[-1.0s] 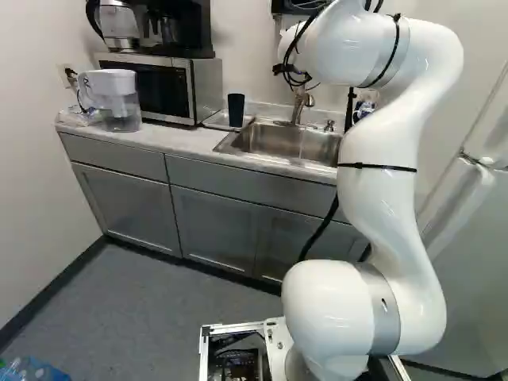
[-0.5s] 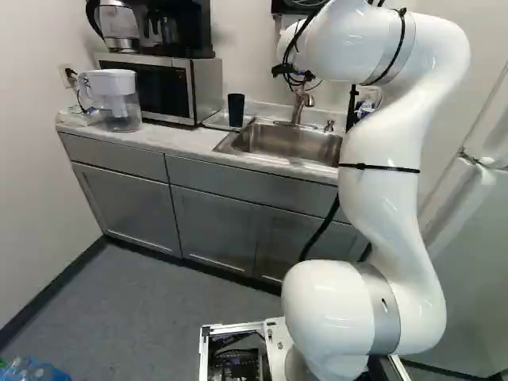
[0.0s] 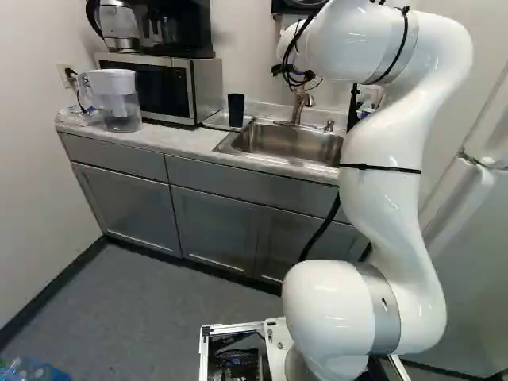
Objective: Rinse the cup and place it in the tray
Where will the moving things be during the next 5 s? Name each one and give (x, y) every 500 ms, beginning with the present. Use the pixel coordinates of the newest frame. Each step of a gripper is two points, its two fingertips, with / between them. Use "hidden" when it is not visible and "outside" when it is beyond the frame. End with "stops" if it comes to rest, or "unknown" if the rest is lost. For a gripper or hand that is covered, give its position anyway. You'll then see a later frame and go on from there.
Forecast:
robot gripper: (274, 75)/(305, 83) (270, 73)/(303, 79) (266, 74)/(301, 79) (268, 82)/(303, 87) (273, 95)/(309, 99) (280, 107)/(318, 110) (287, 110)/(326, 113) stops

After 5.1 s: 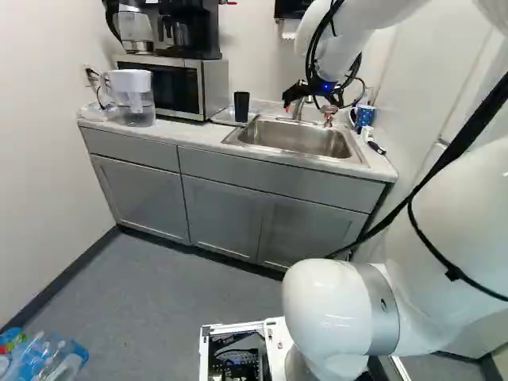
robot gripper: (287, 110)/(326, 113) (287, 110)/(326, 113) (287, 110)/(326, 113) (286, 110)/(326, 114) (285, 112)/(324, 116) (282, 117)/(320, 124) (276, 125)/(315, 138) (271, 137)/(308, 159) (266, 151)/(304, 181) (262, 165)/(301, 202) (260, 174)/(300, 215)

